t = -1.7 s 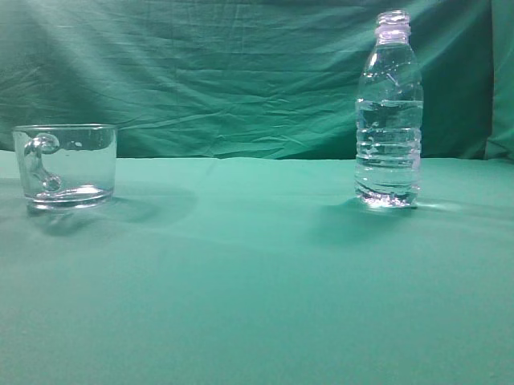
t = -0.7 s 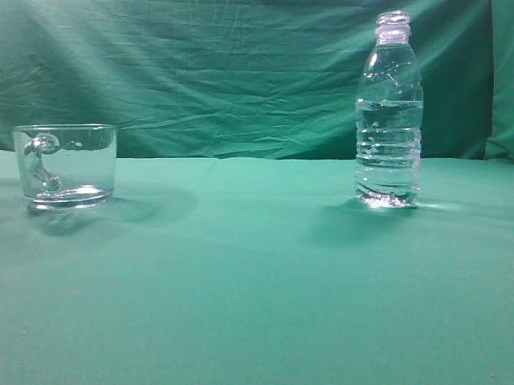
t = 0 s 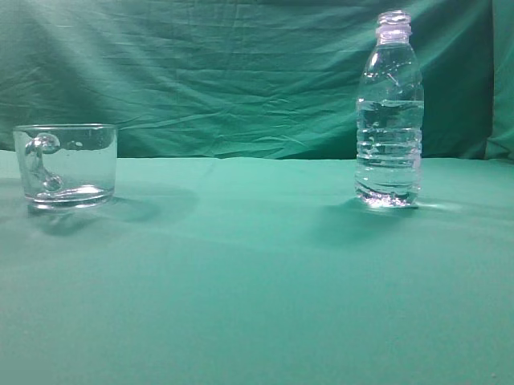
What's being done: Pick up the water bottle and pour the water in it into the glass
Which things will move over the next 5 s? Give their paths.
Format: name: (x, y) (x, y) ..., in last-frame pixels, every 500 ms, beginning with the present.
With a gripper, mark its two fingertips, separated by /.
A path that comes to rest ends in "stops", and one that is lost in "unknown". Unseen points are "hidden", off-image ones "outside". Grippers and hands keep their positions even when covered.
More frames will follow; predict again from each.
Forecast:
clear plastic water bottle: (390, 114) (390, 114) (390, 114) (390, 114) (390, 114) (390, 114) (390, 114) (388, 114) (387, 115) (380, 106) (346, 62)
robot's right gripper: outside outside outside outside/(494, 1) (389, 82)/(451, 87) (364, 105)/(422, 108) (343, 128)/(397, 131) (350, 137)/(387, 139) (355, 138)/(382, 139) (348, 134)/(375, 135) (319, 101)/(343, 97)

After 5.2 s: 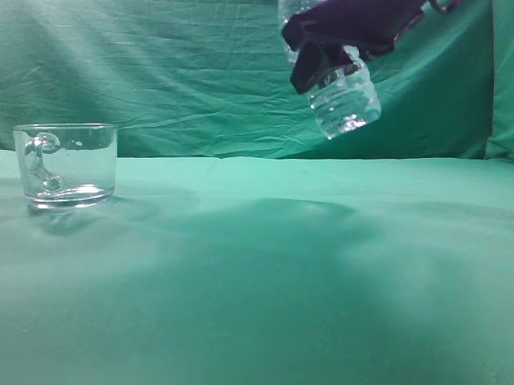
clear plastic water bottle: (316, 46) (213, 36) (171, 74) (165, 74) (158, 70) (155, 68) (155, 68) (156, 69) (160, 71) (163, 71) (165, 69)
robot's right gripper: (301, 86)/(322, 81) (207, 71)/(224, 61) (173, 104)/(184, 88) (171, 107)/(177, 88) (164, 97)/(165, 75) (163, 94)/(161, 72) (163, 93)/(160, 71) (165, 93)/(161, 71) (168, 94)/(163, 72) (171, 96)/(167, 73) (174, 97)/(172, 75)

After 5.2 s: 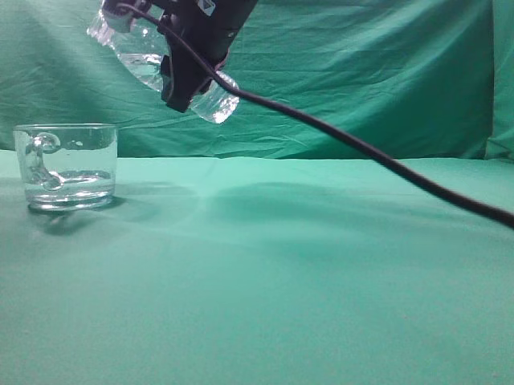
clear plastic water bottle: (166, 68) (215, 35) (263, 2) (382, 4) (447, 35) (423, 90) (398, 114) stops
robot's right gripper: (170, 96)/(176, 77) (199, 25)/(223, 22) outside outside (426, 54)/(454, 58) (365, 118)/(389, 122) (354, 129)/(391, 136) (356, 27)/(408, 40) outside outside outside

